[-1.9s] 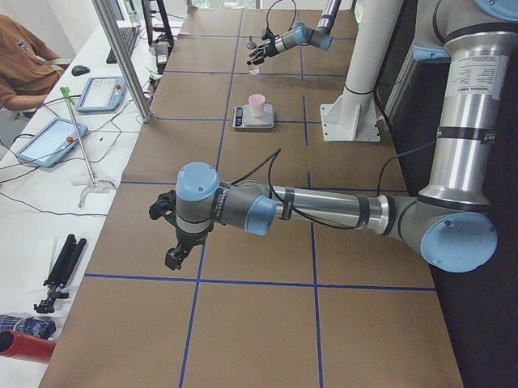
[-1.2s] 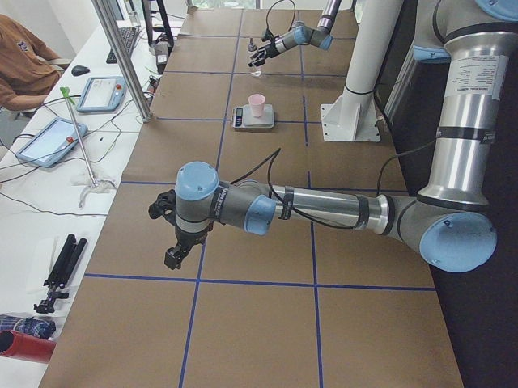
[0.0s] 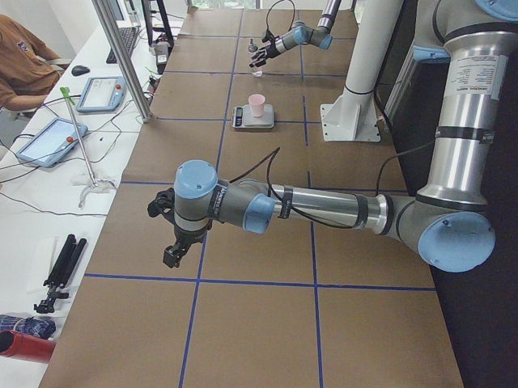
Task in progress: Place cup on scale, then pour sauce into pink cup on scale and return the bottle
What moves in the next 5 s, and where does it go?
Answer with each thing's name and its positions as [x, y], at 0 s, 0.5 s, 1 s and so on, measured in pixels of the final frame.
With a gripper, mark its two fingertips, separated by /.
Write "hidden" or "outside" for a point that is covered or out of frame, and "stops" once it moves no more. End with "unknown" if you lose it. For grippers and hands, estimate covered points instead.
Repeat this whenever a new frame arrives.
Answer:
robot's right gripper: [252, 67]/[253, 60] [252, 67]/[253, 60] [252, 67]/[253, 60] [252, 67]/[253, 59] [253, 67]/[255, 57] [257, 68]/[259, 59] [267, 69]/[267, 59] [278, 60]/[277, 50] [282, 48]/[281, 37] [278, 36]/[278, 22] [272, 24]/[269, 11]

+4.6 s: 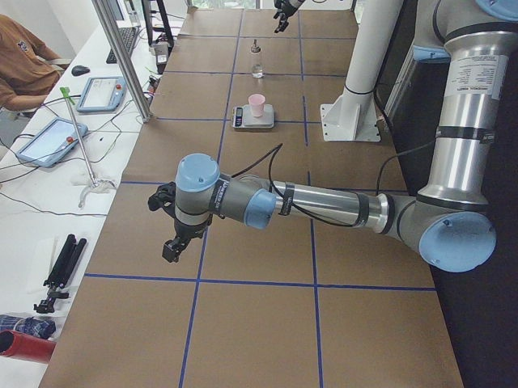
robot's left gripper: [176, 259]/[198, 238] [175, 257]/[198, 236] [175, 256]/[198, 235] [196, 274]/[215, 250] [224, 289]/[239, 262] [233, 293]/[247, 265] [234, 293]/[248, 265] [230, 290]/[243, 262] [227, 285]/[238, 256] [222, 281]/[231, 252] [222, 280]/[227, 250]
robot's right gripper: [277, 34]/[277, 21] [270, 21]/[267, 9] [266, 9]/[261, 0] [269, 2]/outside outside [265, 1]/outside [260, 2]/outside [258, 2]/outside [253, 5]/outside stops

